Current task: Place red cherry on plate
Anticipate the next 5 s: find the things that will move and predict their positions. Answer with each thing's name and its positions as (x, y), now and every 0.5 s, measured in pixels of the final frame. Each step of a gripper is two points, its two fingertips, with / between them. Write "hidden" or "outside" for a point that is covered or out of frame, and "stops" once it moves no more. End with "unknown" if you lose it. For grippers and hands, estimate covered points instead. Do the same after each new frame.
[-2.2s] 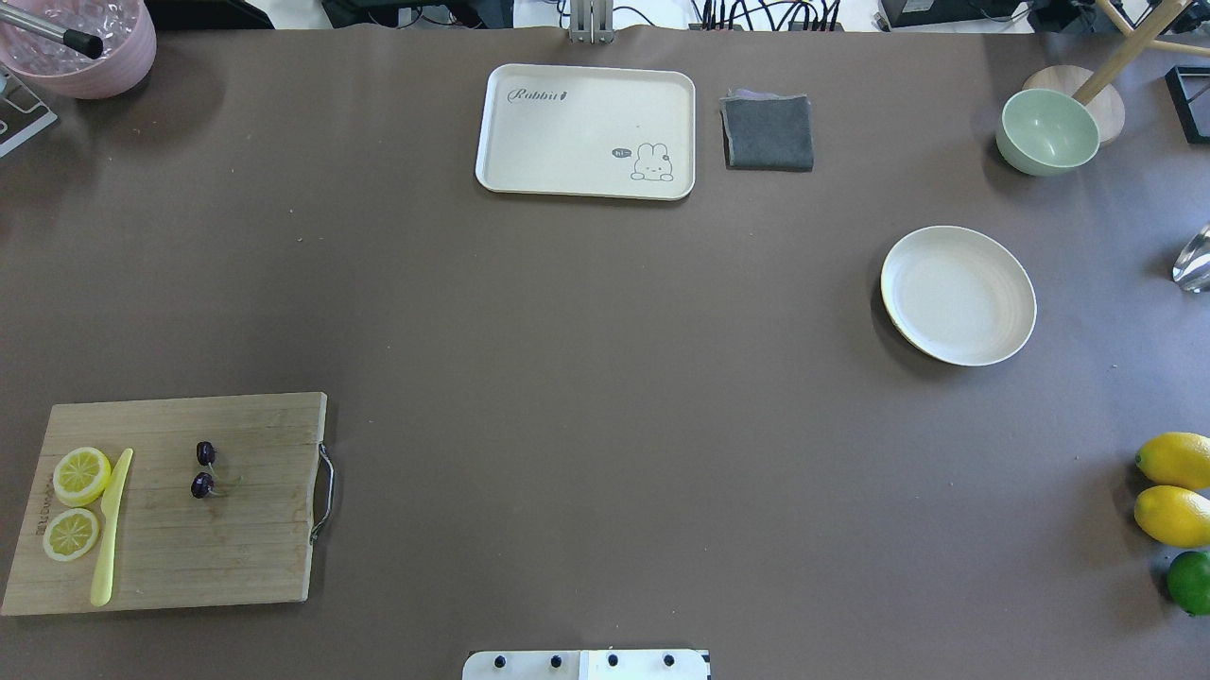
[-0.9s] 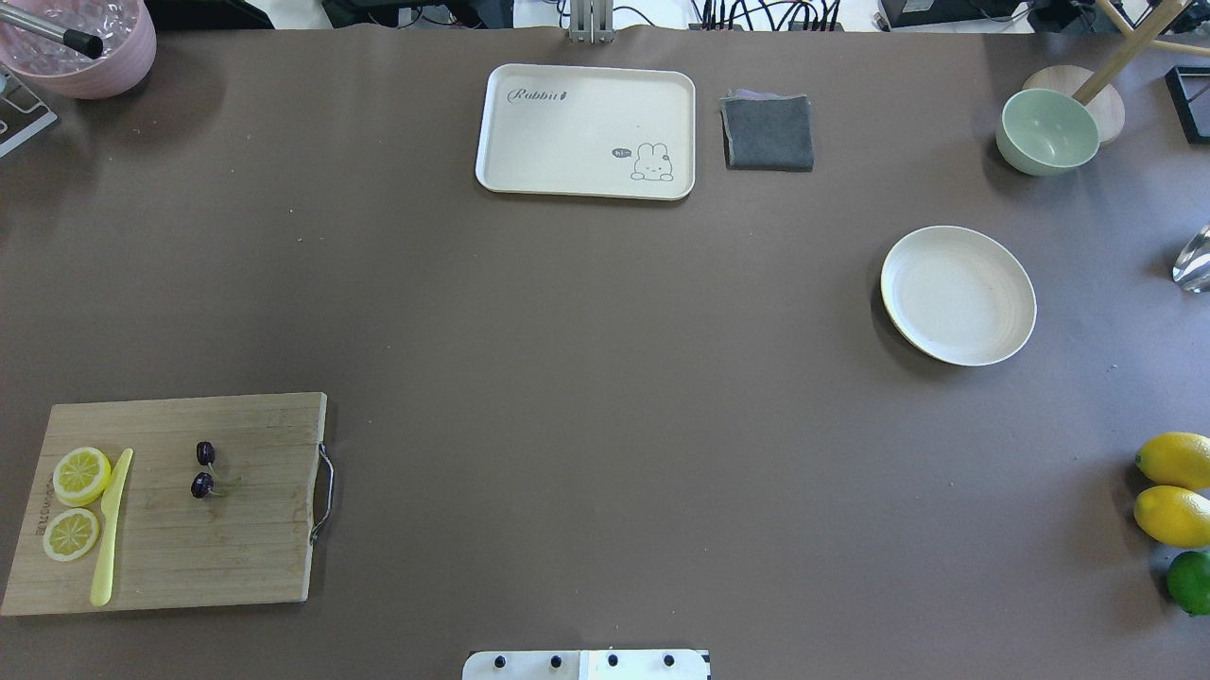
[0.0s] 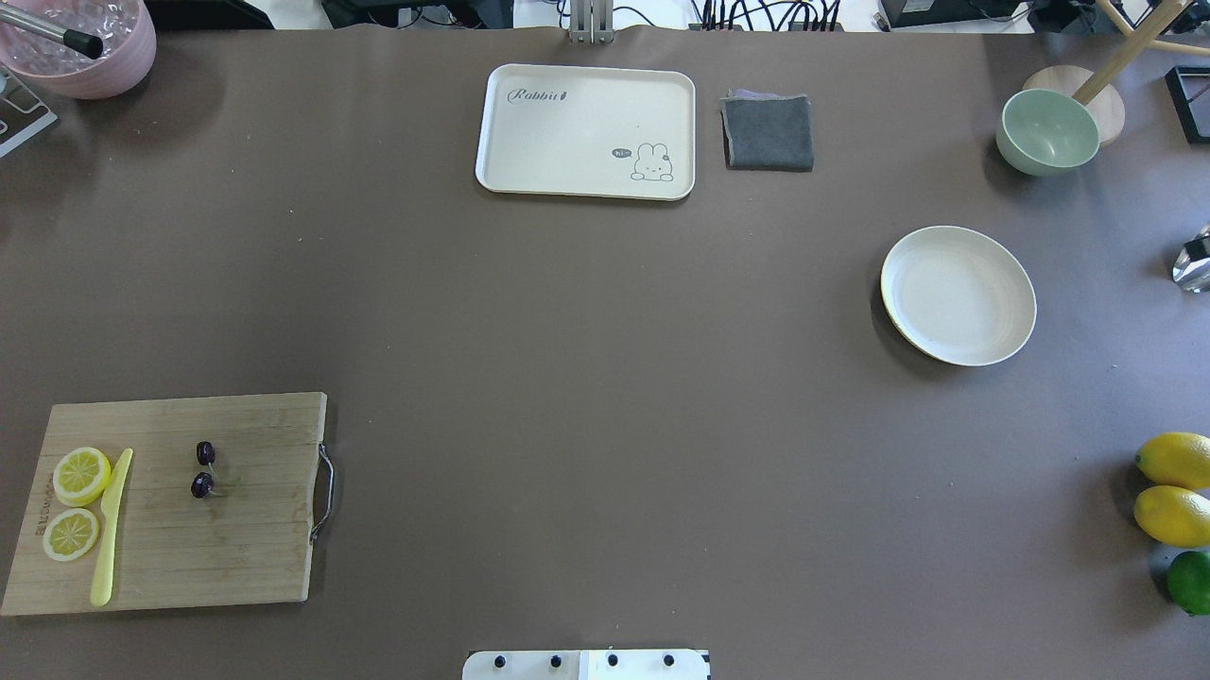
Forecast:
round white plate: (959, 295) (959, 295) (959, 295) (859, 284) (741, 271) (615, 309) (530, 337) stops
robot's left gripper: outside outside outside outside outside outside outside outside/(37, 214) (117, 330)/(186, 327) (165, 414)/(231, 419) (185, 460)/(221, 465)
robot's right gripper: (1186, 256)/outside (1068, 281)/(1128, 280) (1015, 303)/(1063, 309) (1004, 301)/(1008, 302) (831, 290)/(833, 292) (631, 338)/(634, 339) (605, 335)/(633, 347) (721, 231)/(790, 253) (981, 149)/(1058, 156) (1123, 143)/(1203, 141) (1130, 142)/outside

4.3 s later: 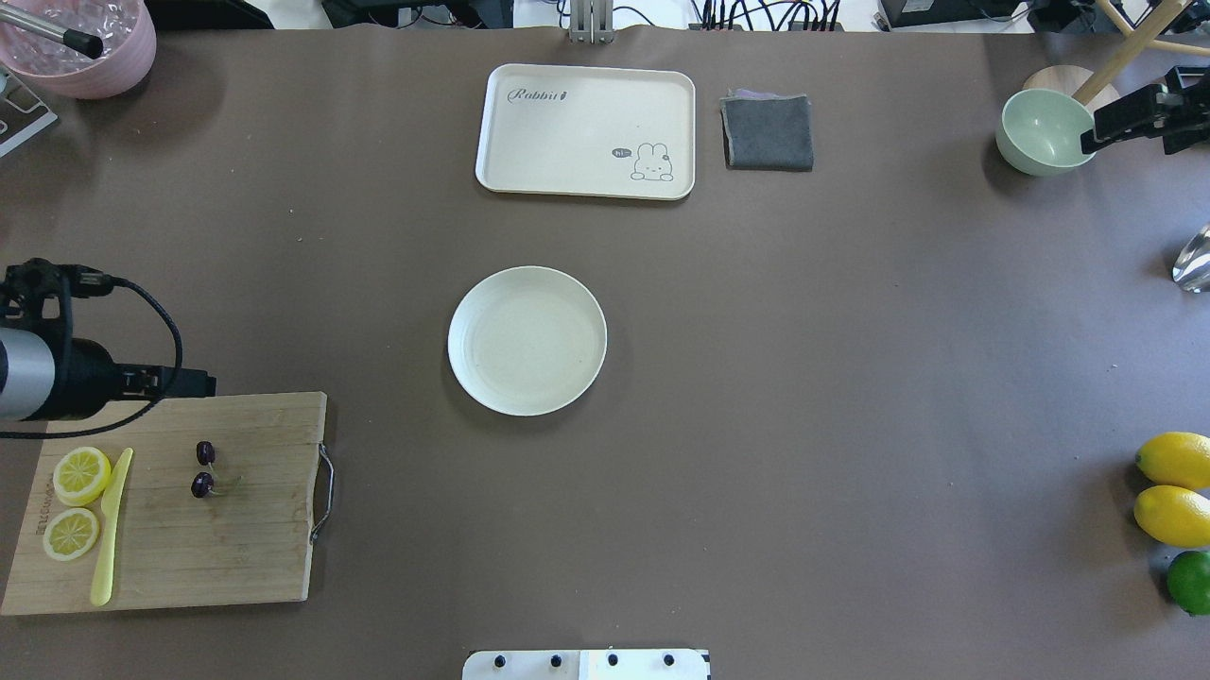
pair of dark red cherries: (204, 470) (204, 470) (204, 470) (207, 469) (240, 456) (365, 403) (472, 353) (499, 353) stops
robot's left gripper: (146, 387)/(216, 388) (184, 450)/(231, 457) (184, 476)/(215, 481) (197, 492)/(215, 495) (221, 481)/(225, 482) (354, 424)/(358, 424) (482, 355)/(486, 354) (476, 342)/(517, 331) (393, 309)/(464, 300) (156, 203)/(242, 218) outside
robot's right gripper: (1101, 141)/(1181, 141) (1130, 142)/outside (1131, 142)/outside (1132, 143)/outside (1134, 146)/outside (1144, 159)/outside (1148, 165)/outside (1156, 174)/outside (1198, 233)/outside outside outside

